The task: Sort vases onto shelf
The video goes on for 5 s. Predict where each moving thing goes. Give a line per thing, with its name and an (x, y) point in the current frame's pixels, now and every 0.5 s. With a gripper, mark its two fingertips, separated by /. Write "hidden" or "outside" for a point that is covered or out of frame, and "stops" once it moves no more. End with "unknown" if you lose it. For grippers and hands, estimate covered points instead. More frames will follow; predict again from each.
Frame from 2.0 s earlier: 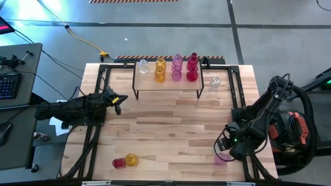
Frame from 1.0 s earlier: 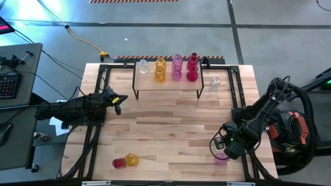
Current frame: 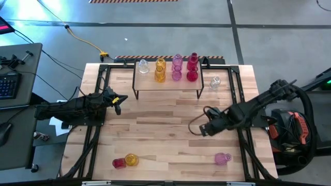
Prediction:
clear glass vase: (207, 131) (192, 126) (176, 121) (164, 118) (162, 119) (160, 120) (158, 121) (155, 121) (153, 121) stops
robot's left gripper: (128, 97)/(128, 97) (128, 97)/(128, 97) (128, 97)/(128, 97) (128, 97)/(128, 97) (128, 96)/(128, 96) (130, 98)/(130, 100) (128, 88)/(128, 92) (138, 99)/(137, 104) (150, 108)/(148, 115) (157, 116)/(155, 122) (159, 117)/(158, 121)
robot's right gripper: (209, 129)/(209, 129) (193, 120)/(193, 120) (176, 117)/(176, 117) (165, 114)/(165, 114) (165, 114)/(165, 114) (165, 114)/(165, 114) (164, 115)/(164, 115) (158, 117)/(158, 117) (156, 116)/(156, 116) stops

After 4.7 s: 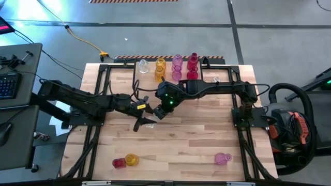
clear glass vase: (153, 121) (152, 122) (152, 122) (152, 116) (150, 103) (145, 87) (142, 79) (142, 78) stops
robot's left gripper: (159, 116)/(157, 123) (158, 117)/(158, 121) (159, 117)/(158, 121) (159, 114)/(158, 118) (156, 95)/(156, 98) (146, 78)/(149, 81) (140, 68)/(143, 70) (142, 69)/(145, 72) (142, 67)/(145, 70) stops
robot's right gripper: (156, 114)/(156, 114) (157, 115)/(157, 115) (156, 115)/(157, 114) (157, 111)/(160, 109) (165, 97)/(166, 94) (180, 74)/(181, 72) (187, 66)/(189, 63) (188, 65)/(190, 62) (191, 68)/(192, 64) (207, 72)/(207, 68) (219, 87)/(218, 82)

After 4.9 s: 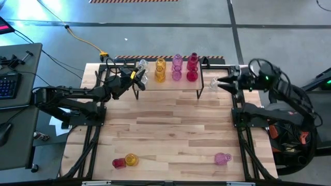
robot's right gripper: (217, 85)/(217, 80) (219, 92)/(219, 87) (215, 97)/(214, 93) stops

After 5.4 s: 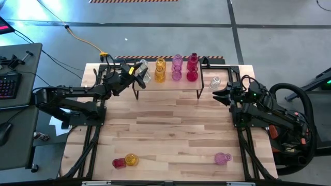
robot's left gripper: (143, 63)/(148, 68) (138, 59)/(143, 64) (133, 64)/(136, 71) (137, 76)/(139, 84) (138, 76)/(139, 83) (136, 66)/(137, 73) (137, 73)/(137, 80) (133, 80)/(132, 88) (133, 81)/(132, 89) (135, 83)/(134, 91) (135, 83)/(134, 91)
robot's right gripper: (212, 96)/(212, 93) (212, 96)/(212, 93) (212, 96)/(212, 93) (212, 96)/(212, 93) (212, 97)/(212, 92) (212, 95)/(212, 92) (213, 99)/(212, 100) (223, 94)/(221, 96) (216, 103)/(217, 103) (216, 132)/(219, 131) (229, 151)/(233, 149)

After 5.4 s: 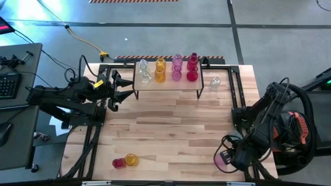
pink glass vase: (222, 159) (222, 159) (222, 159) (222, 159) (221, 157) (216, 151) (208, 140) (192, 121) (182, 110) (179, 104) (178, 100)
robot's left gripper: (135, 83)/(134, 91) (135, 83)/(134, 91) (135, 83)/(134, 91) (135, 83)/(134, 91) (136, 84)/(135, 92) (141, 89)/(140, 97) (144, 90)/(144, 98) (151, 95)/(151, 103) (162, 96)/(162, 104) (173, 94)/(172, 102) (178, 92)/(177, 100)
robot's right gripper: (232, 157)/(237, 155) (229, 157)/(234, 155) (227, 158)/(232, 156) (228, 157)/(230, 157) (228, 157)/(228, 157) (227, 150)/(227, 150) (211, 139)/(211, 139) (195, 119)/(195, 119) (186, 107)/(186, 107) (184, 101)/(184, 101) (183, 95)/(183, 95)

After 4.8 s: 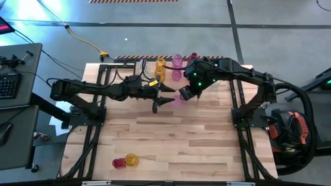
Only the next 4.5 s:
pink glass vase: (179, 100) (177, 99) (175, 100) (174, 100) (174, 100) (174, 99) (174, 95) (175, 90) (177, 89) (175, 84)
robot's left gripper: (176, 92)/(175, 100) (180, 92)/(179, 100) (180, 92)/(180, 99) (180, 93)/(180, 98) (180, 94)/(180, 98) (180, 93)/(180, 97) (179, 87)/(180, 91) (177, 82)/(178, 86) (179, 81)/(181, 85) (177, 76)/(179, 79)
robot's right gripper: (183, 97)/(183, 97) (183, 94)/(183, 94) (180, 94)/(180, 94) (179, 94)/(179, 94) (179, 94)/(179, 94) (178, 94)/(180, 93) (185, 84)/(187, 83) (190, 82)/(191, 80) stops

